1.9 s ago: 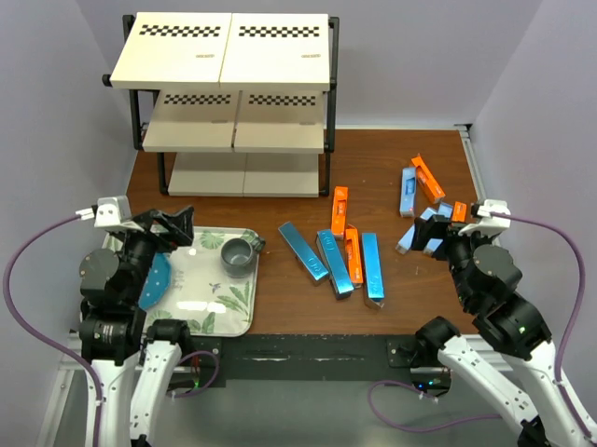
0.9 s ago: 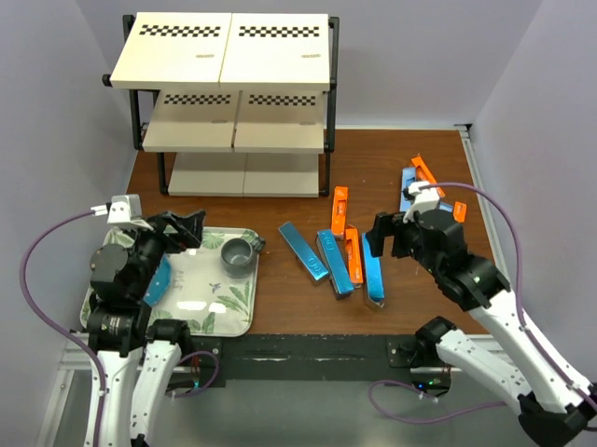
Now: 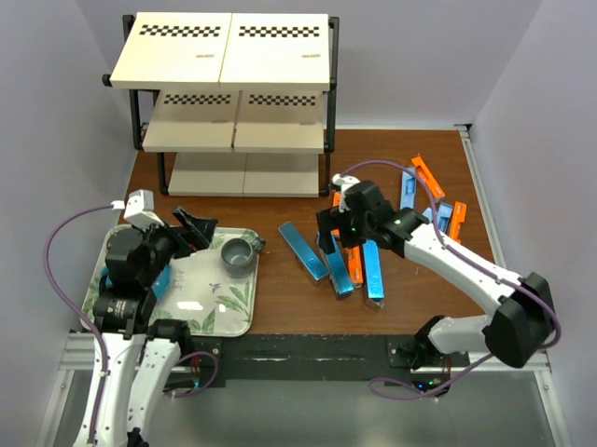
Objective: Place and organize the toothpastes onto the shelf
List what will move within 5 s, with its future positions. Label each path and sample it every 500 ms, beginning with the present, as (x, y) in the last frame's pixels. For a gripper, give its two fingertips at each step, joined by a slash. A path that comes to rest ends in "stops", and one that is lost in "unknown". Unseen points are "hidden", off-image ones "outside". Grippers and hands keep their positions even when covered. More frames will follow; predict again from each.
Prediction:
metallic blue toothpaste box: (303, 252) (303, 252) (302, 253) (313, 249) (329, 245) (337, 240) (340, 238) (339, 238) (327, 232) (291, 212) (250, 194)
robot's left gripper: (188, 227)/(215, 220) (193, 232)/(220, 226) (201, 236)/(228, 233) (214, 238)/(239, 236) (244, 234)/(266, 235) (296, 243)/(321, 254) (310, 253)/(336, 262) (315, 254)/(338, 261) (320, 257)/(334, 262) (294, 246)/(309, 250) (235, 209)/(251, 210)
robot's right gripper: (320, 245)/(349, 234) (285, 243)/(309, 232) (289, 248)/(302, 242) (300, 245)/(312, 244) (328, 227)/(338, 233) (338, 224)/(345, 233) (338, 225)/(345, 234) (337, 222)/(343, 231) (336, 223)/(343, 232) (337, 211)/(355, 229) (350, 205)/(376, 218)

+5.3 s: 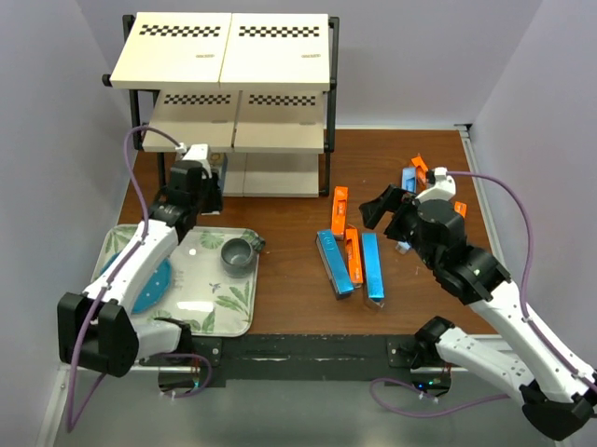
metallic blue toothpaste box: (214, 183) (196, 184) (194, 179) (193, 172) (193, 171) (193, 171) (194, 170) (194, 169) (197, 163) stops
robot's left gripper: (204, 197)/(220, 197) (186, 200)/(200, 199) (183, 192)/(196, 192) (185, 187)/(198, 187) (178, 184)/(202, 183) (173, 201)/(196, 189) (183, 212)/(194, 191) (188, 195)/(195, 178) (190, 183)/(197, 167) (190, 182)/(201, 162) (190, 183)/(214, 172)
robot's right gripper: (362, 205)/(393, 214) (376, 206)/(410, 211) (378, 206)/(413, 209) (378, 206)/(414, 209) (378, 207)/(414, 211) (381, 209)/(417, 213) (381, 212)/(417, 215) (382, 211)/(418, 215) (384, 211)/(420, 215) (378, 218)/(414, 219) (350, 245)/(381, 239)

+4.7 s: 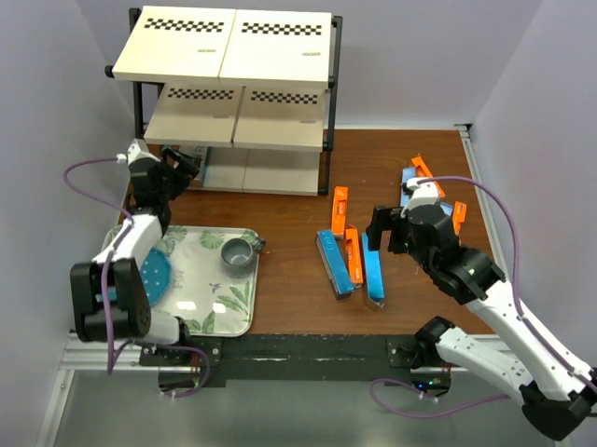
metallic blue toothpaste box: (334, 264) (334, 264) (333, 264) (325, 270) (309, 280) (308, 290) (309, 296) (309, 298) (309, 299) (305, 295) (301, 283)
robot's left gripper: (183, 178)/(200, 160) (199, 193)/(226, 184) (198, 214)/(227, 208) (206, 224)/(234, 220) (210, 228)/(238, 226) (208, 228)/(237, 225) (210, 226)/(239, 225) (211, 211)/(241, 219) (217, 205)/(245, 223) (235, 216)/(253, 249) (267, 236)/(267, 273)
robot's right gripper: (367, 229)/(402, 226) (342, 252)/(372, 245) (326, 266)/(354, 258) (317, 276)/(334, 269) (303, 289)/(313, 280) (308, 311)/(317, 296) (298, 322)/(316, 299) (320, 320)/(345, 296) (315, 318)/(332, 298) (318, 308)/(327, 294) (318, 300)/(325, 283)

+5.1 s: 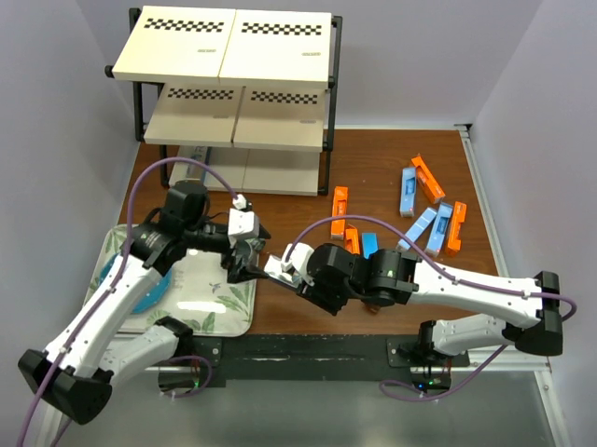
metallic blue toothpaste box: (300, 281) (304, 279) (306, 278) (304, 278) (279, 239) (253, 196) (242, 178) (246, 168) stops
robot's left gripper: (271, 238)/(270, 275) (286, 259)/(279, 291) (289, 261)/(284, 287) (290, 268)/(286, 285) (273, 237)/(279, 252) (242, 201)/(257, 205) (231, 182)/(246, 183) (234, 176)/(248, 176) (231, 174)/(254, 172) (224, 182)/(248, 167) (229, 210)/(245, 188)
robot's right gripper: (318, 300)/(325, 283) (320, 298)/(327, 281) (319, 298)/(326, 281) (318, 300)/(325, 283) (319, 283)/(341, 250) (339, 260)/(370, 233) (349, 253)/(382, 229) (355, 250)/(389, 227) (359, 250)/(394, 228) (363, 252)/(397, 230) (367, 253)/(401, 233)

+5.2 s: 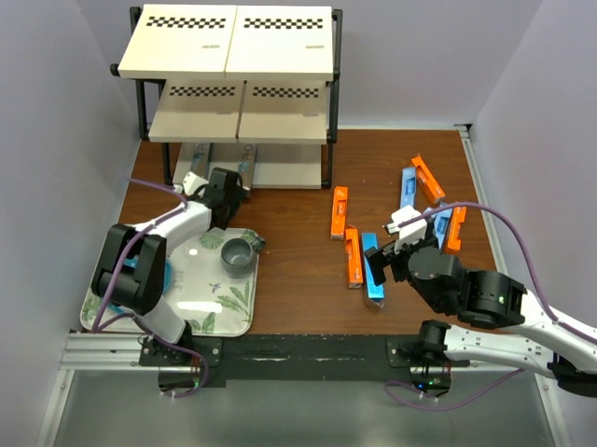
metallic blue toothpaste box: (246, 168) (247, 162) (249, 157) stops
robot's left gripper: (226, 216)/(239, 195) (229, 211)/(241, 190) (231, 200)/(243, 179) (227, 199)/(241, 177) (207, 190)/(232, 177) (210, 192)/(241, 192) (229, 197)/(259, 206) (240, 203)/(268, 215) (246, 217)/(273, 229) (257, 224)/(282, 236) (277, 235)/(300, 249)
robot's right gripper: (367, 253)/(401, 233) (367, 253)/(401, 233) (367, 252)/(403, 232) (357, 255)/(392, 237) (363, 260)/(395, 255) (365, 283)/(388, 284) (362, 289)/(384, 291) (359, 275)/(380, 277) (363, 257)/(381, 259) (372, 253)/(387, 255) (370, 260)/(383, 261)

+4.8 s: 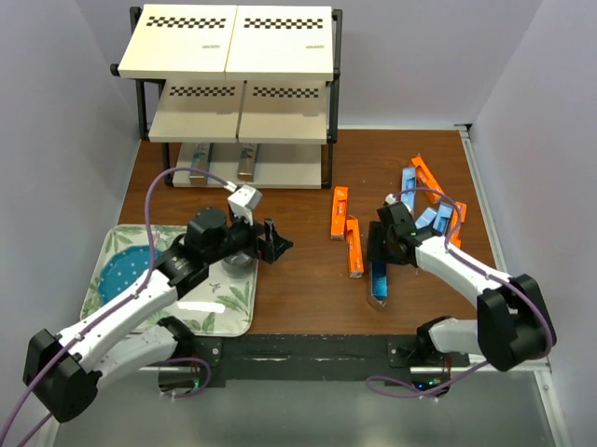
metallic blue toothpaste box: (378, 268) (380, 263) (371, 250) (367, 245) (363, 245) (340, 237) (297, 205) (285, 185) (292, 171) stops
robot's left gripper: (268, 229)/(291, 242) (294, 247)/(318, 262) (341, 257)/(367, 276) (346, 257)/(375, 271) (352, 260)/(371, 267) (330, 256)/(347, 262) (283, 216)/(300, 217) (274, 195)/(289, 195) (283, 175)/(298, 175) (278, 175)/(303, 176) (272, 170)/(299, 165)
robot's right gripper: (368, 256)/(386, 259) (371, 251)/(384, 254) (365, 237)/(375, 243) (360, 233)/(369, 241) (359, 233)/(367, 241) (356, 228)/(376, 241) (372, 224)/(399, 232) (394, 217)/(425, 225) (401, 214)/(436, 222) (404, 214)/(440, 222) (407, 215)/(442, 223)

